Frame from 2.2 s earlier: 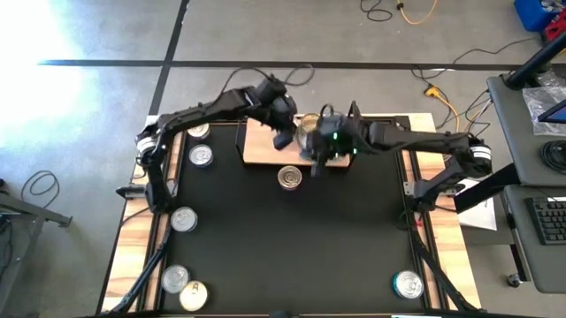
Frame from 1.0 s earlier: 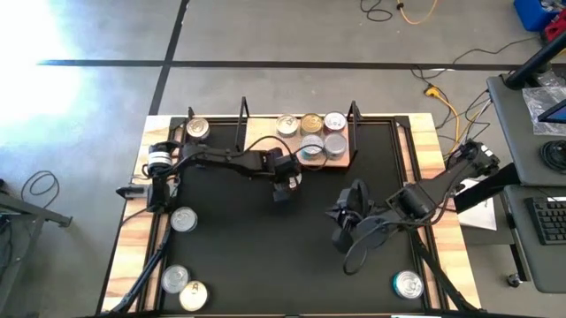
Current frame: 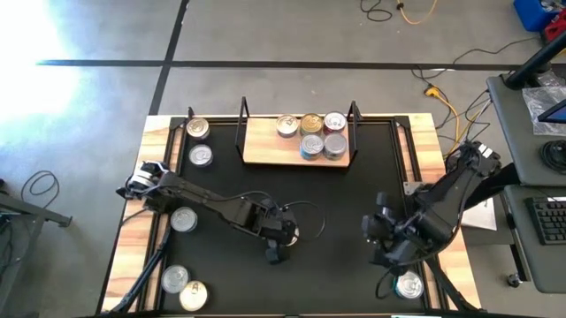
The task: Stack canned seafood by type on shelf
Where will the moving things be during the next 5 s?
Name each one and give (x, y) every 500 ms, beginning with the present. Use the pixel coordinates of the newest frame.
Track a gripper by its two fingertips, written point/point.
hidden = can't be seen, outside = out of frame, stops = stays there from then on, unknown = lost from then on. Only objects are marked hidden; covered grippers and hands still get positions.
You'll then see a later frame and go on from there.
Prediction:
short can with pale gold lid: (287, 233) (287, 233) (286, 233) (286, 233) (286, 233) (286, 233) (288, 232) (298, 243) (305, 255) (305, 254) (302, 245)
left gripper: (294, 223)/(284, 245) (286, 222)/(277, 245) (279, 222)/(270, 246) (271, 225)/(263, 246) (270, 224)/(263, 246) (271, 222)/(264, 246) (282, 221)/(275, 245) (298, 231)/(290, 255) (303, 241)/(294, 266) (289, 242)/(280, 265) (269, 240)/(260, 261)
right gripper: (368, 218)/(365, 239) (368, 221)/(365, 242) (361, 225)/(356, 245) (351, 230)/(339, 249) (347, 231)/(335, 251) (345, 231)/(335, 252) (349, 237)/(344, 260) (351, 241)/(347, 263) (342, 245)/(339, 267) (322, 243)/(322, 268) (307, 234)/(309, 259)

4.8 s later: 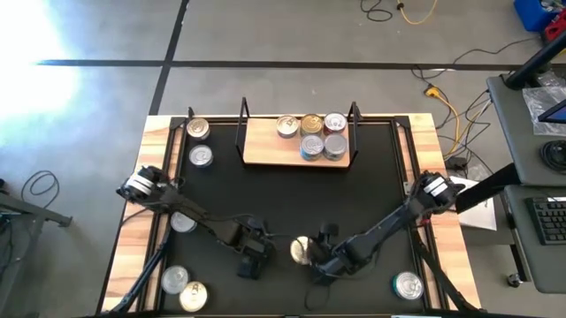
short can with pale gold lid: (303, 250) (299, 238) stops
left gripper: (276, 242)/(267, 263) (258, 238)/(249, 257) (264, 219)/(252, 254) (262, 213)/(251, 252) (267, 221)/(258, 252) (268, 223)/(260, 251) (268, 221)/(260, 249) (269, 221)/(263, 250) (276, 220)/(271, 252) (285, 220)/(281, 249) (297, 222)/(290, 247)
right gripper: (308, 238)/(310, 264) (306, 227)/(308, 252) (307, 224)/(309, 248) (325, 199)/(320, 217) (343, 190)/(334, 214) (335, 201)/(329, 226) (319, 215)/(318, 241) (309, 223)/(311, 250) (306, 221)/(307, 250) (302, 217)/(303, 248) (304, 215)/(304, 248)

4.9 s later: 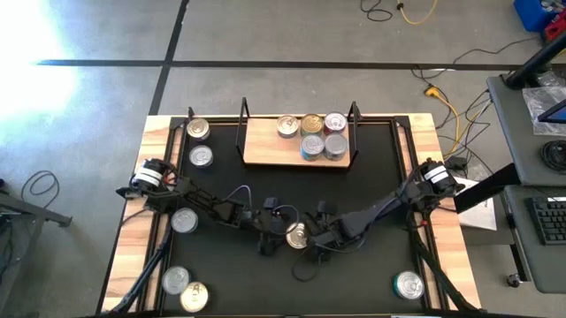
short can with pale gold lid: (298, 236) (294, 236) (294, 236) (292, 234) (294, 225) (292, 190) (290, 154) (286, 123) (282, 115) (284, 116) (286, 118)
left gripper: (297, 222)/(290, 247) (297, 223)/(291, 248) (298, 223)/(293, 248) (296, 223)/(290, 246) (297, 214)/(292, 237) (295, 179)/(290, 201) (294, 144)/(288, 165) (289, 113)/(283, 134) (287, 106)/(278, 124) (288, 107)/(280, 126) (289, 108)/(282, 128)
right gripper: (304, 215)/(305, 248) (301, 216)/(302, 249) (302, 218)/(302, 249) (294, 221)/(296, 246) (296, 216)/(299, 241) (300, 183)/(301, 206) (303, 150)/(303, 172) (300, 121)/(301, 138) (289, 109)/(292, 125) stops

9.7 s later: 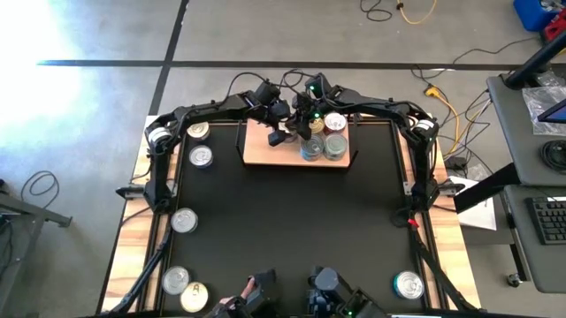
left gripper: (292, 111)/(284, 133) (289, 106)/(281, 130) (287, 102)/(277, 126) (283, 93)/(279, 118) (278, 84)/(282, 109) (269, 86)/(278, 110) (250, 102)/(257, 127) (236, 113)/(240, 139) (235, 122)/(239, 147) (236, 129)/(240, 154) (237, 136)/(241, 161)
right gripper: (287, 115)/(297, 132) (288, 116)/(298, 132) (289, 118)/(300, 132) (298, 115)/(307, 130) (308, 110)/(316, 127) (319, 108)/(327, 126) (324, 112)/(332, 129) (318, 116)/(326, 133) (315, 118)/(322, 135) (315, 120)/(322, 138) (316, 123)/(322, 141)

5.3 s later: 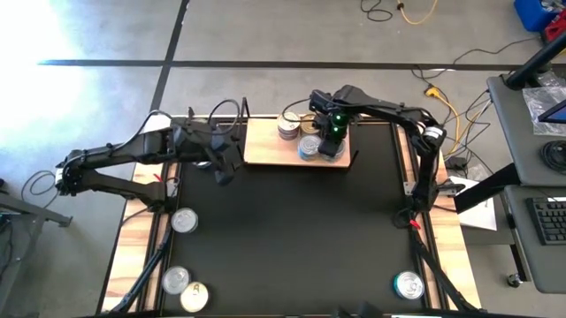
short silver can: (201, 156) hidden hidden hidden hidden hidden (242, 214) (278, 231) (287, 236) stops
left gripper: (237, 140)/(241, 165) (227, 141)/(229, 164) (220, 144)/(222, 162) (212, 144)/(212, 165) (213, 143)/(212, 164) (217, 163)/(216, 183) (244, 198)/(237, 218) (286, 222)/(276, 243) (289, 230)/(278, 252) (277, 238)/(266, 261) (264, 246)/(254, 269)
right gripper: (316, 125)/(322, 143) (324, 124)/(329, 144) (342, 138)/(339, 158) (360, 166)/(352, 185) (359, 172)/(346, 193) (357, 173)/(343, 194) (356, 173)/(343, 194) (345, 194)/(337, 213) (334, 208)/(328, 230) (318, 214)/(315, 239) (302, 219)/(302, 248)

